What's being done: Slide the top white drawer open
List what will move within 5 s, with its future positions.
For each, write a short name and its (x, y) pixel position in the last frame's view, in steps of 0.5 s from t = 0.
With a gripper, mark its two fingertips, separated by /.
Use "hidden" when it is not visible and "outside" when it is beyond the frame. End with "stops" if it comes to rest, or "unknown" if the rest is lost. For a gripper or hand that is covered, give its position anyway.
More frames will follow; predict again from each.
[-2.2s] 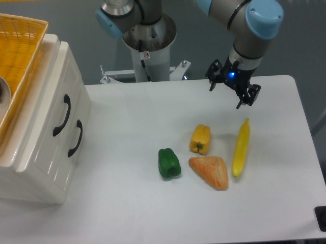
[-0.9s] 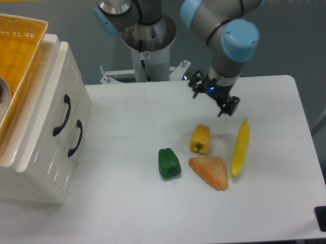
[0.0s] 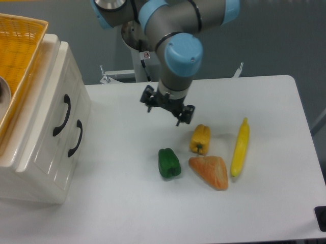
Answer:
gripper: (177, 123)/(150, 111) (142, 125)/(115, 114) (120, 126)/(91, 116) (105, 125)/(74, 117) (96, 124)/(65, 115) (95, 125)/(64, 115) (93, 125)/(63, 116) (92, 124)/(62, 115) (93, 125)/(63, 116) (95, 126)/(66, 117) (99, 126)/(69, 118)

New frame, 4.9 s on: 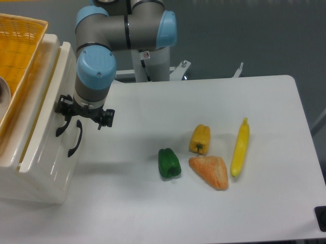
white drawer with black handle: (21, 113) (31, 114) (41, 114) (48, 115) (58, 116) (68, 116) (74, 116) (76, 116) (74, 116) stops
gripper: (98, 126)/(68, 118) (109, 127)/(79, 120) (120, 128)/(91, 122) (127, 128)/(97, 123) (137, 129)/(107, 123) (147, 128)/(118, 123) (154, 128)/(125, 122) (156, 128)/(127, 121) (152, 127)/(123, 120) stops

